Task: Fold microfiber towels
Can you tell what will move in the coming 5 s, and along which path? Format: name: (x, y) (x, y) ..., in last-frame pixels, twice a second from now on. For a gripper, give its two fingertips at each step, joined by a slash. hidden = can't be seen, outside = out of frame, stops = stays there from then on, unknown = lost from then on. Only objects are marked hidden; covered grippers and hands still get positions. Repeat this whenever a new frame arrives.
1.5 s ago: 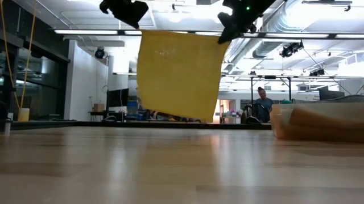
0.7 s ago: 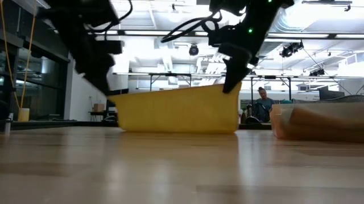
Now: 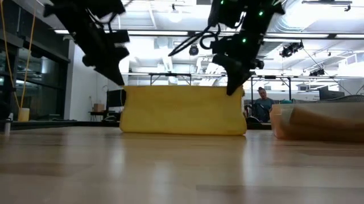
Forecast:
yellow microfiber towel: (183, 111) (183, 116) (182, 120) (181, 114) (180, 112) (193, 123) stops
robot's left gripper: (122, 85)/(122, 85) (136, 107)/(136, 107) (128, 111)/(128, 111) (121, 89)/(121, 89) (96, 90)/(96, 90) (105, 101)/(105, 101) (130, 112)/(129, 113) (139, 120)/(125, 135) (156, 122)/(143, 137) (161, 123)/(151, 133) (149, 125)/(149, 125)
robot's right gripper: (229, 94)/(229, 94) (235, 109)/(235, 109) (228, 114)/(228, 114) (231, 101)/(231, 101) (231, 93)/(231, 93) (235, 99)/(235, 99) (234, 99)/(234, 99) (233, 99)/(233, 99) (230, 98)/(230, 98) (230, 98)/(230, 98) (234, 99)/(234, 99)

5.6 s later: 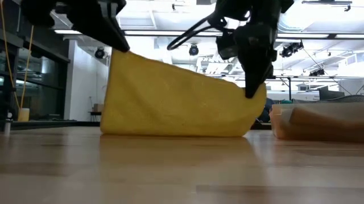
yellow microfiber towel: (176, 104) (171, 110) (168, 117) (166, 118) (167, 124) (169, 130) stops
robot's left gripper: (128, 53)/(128, 53) (112, 74)/(112, 74) (106, 98)/(106, 98) (108, 100)/(108, 100) (109, 98)/(109, 100) (112, 86)/(112, 91) (123, 104)/(126, 104) (118, 119)/(122, 118) (118, 122)/(121, 122) (119, 123)/(120, 123) (118, 124)/(118, 124)
robot's right gripper: (249, 97)/(249, 97) (234, 97)/(234, 97) (222, 100)/(222, 100) (220, 109)/(220, 109) (219, 108)/(220, 108) (205, 100)/(212, 99) (210, 101)/(217, 99) stops

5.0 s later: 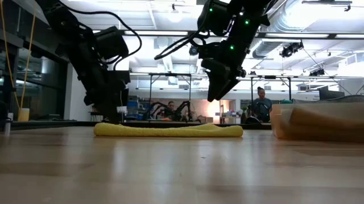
yellow microfiber towel: (168, 130) (159, 128) (149, 127) (147, 127) (144, 131) (144, 132) (140, 133) (136, 134) (136, 134) (140, 133) (146, 132)
robot's left gripper: (118, 124)/(118, 124) (112, 107)/(112, 107) (100, 107)/(100, 107) (86, 113)/(86, 113) (81, 118)/(81, 118) (93, 96)/(95, 95) (90, 113)/(88, 112) (74, 142)/(69, 141) (67, 144)/(61, 146) (66, 144)/(65, 145) (67, 136)/(67, 136)
robot's right gripper: (209, 101)/(216, 100) (209, 100)/(217, 99) (210, 100)/(218, 99) (212, 101)/(220, 99) (213, 101)/(221, 99) (214, 101)/(221, 98) (215, 102)/(221, 99) (215, 102)/(221, 99) (214, 102)/(217, 98) (206, 122)/(198, 115) (220, 133)/(208, 125)

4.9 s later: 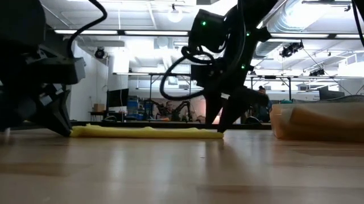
yellow microfiber towel: (146, 132) (148, 134) (148, 134) (148, 134) (151, 133) (149, 125) (150, 116) (148, 121) (150, 123) (152, 129) (152, 130)
robot's left gripper: (67, 137)/(67, 137) (68, 136)/(68, 136) (67, 137)/(66, 137) (64, 138)/(64, 138) (59, 139)/(59, 139) (35, 121)/(35, 121) (72, 101)/(72, 101) (74, 109)/(74, 109) (89, 106)/(88, 107) (96, 106)/(94, 112) (103, 96)/(99, 102)
robot's right gripper: (219, 132)/(208, 125) (225, 128)/(212, 123) (213, 121)/(205, 118) (217, 146)/(214, 141) (225, 138)/(225, 138) (237, 116)/(237, 116) (222, 105)/(222, 105) (217, 110)/(217, 110) (215, 110)/(215, 110) (212, 108)/(214, 107) (219, 110)/(219, 105)

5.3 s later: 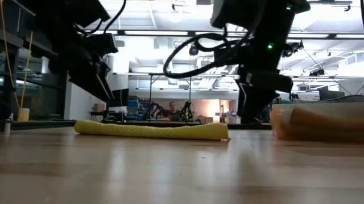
robot's left gripper: (112, 101)/(108, 101) (130, 86)/(131, 83) (143, 56)/(142, 49) (147, 32)/(149, 25) (144, 22)/(147, 16) (143, 17)/(145, 11) (121, 60)/(118, 60) (96, 99)/(96, 99) (81, 109)/(81, 109) (67, 131)/(67, 131) (77, 122)/(77, 122)
robot's right gripper: (242, 122)/(239, 115) (218, 113)/(221, 117) (215, 97)/(208, 106) (217, 125)/(210, 128) (214, 134)/(214, 133) (209, 124)/(210, 124) (223, 80)/(223, 80) (220, 107)/(222, 109) (208, 118)/(223, 128) (196, 124)/(212, 135) (216, 134)/(217, 135)

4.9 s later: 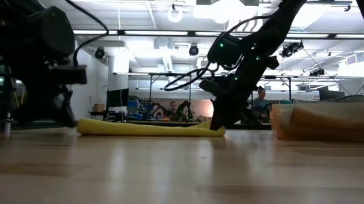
yellow microfiber towel: (151, 129) (185, 126) (182, 125) (176, 124) (168, 120) (161, 120) (153, 122) (152, 123) stops
robot's left gripper: (72, 128)/(72, 128) (94, 117)/(94, 117) (96, 134)/(96, 134) (110, 136)/(110, 136) (114, 135)/(114, 135) (117, 134)/(117, 134) (118, 134)/(118, 134) (118, 134)/(118, 134) (117, 133)/(117, 133) (115, 93)/(115, 93) (138, 108)/(138, 108)
robot's right gripper: (213, 135)/(214, 136) (233, 119)/(233, 119) (228, 111)/(228, 111) (216, 104)/(216, 104) (195, 90)/(195, 90) (170, 96)/(170, 96) (146, 103)/(146, 103) (140, 97)/(144, 102) (132, 77)/(141, 93) (169, 106)/(177, 109) (166, 104)/(175, 106)

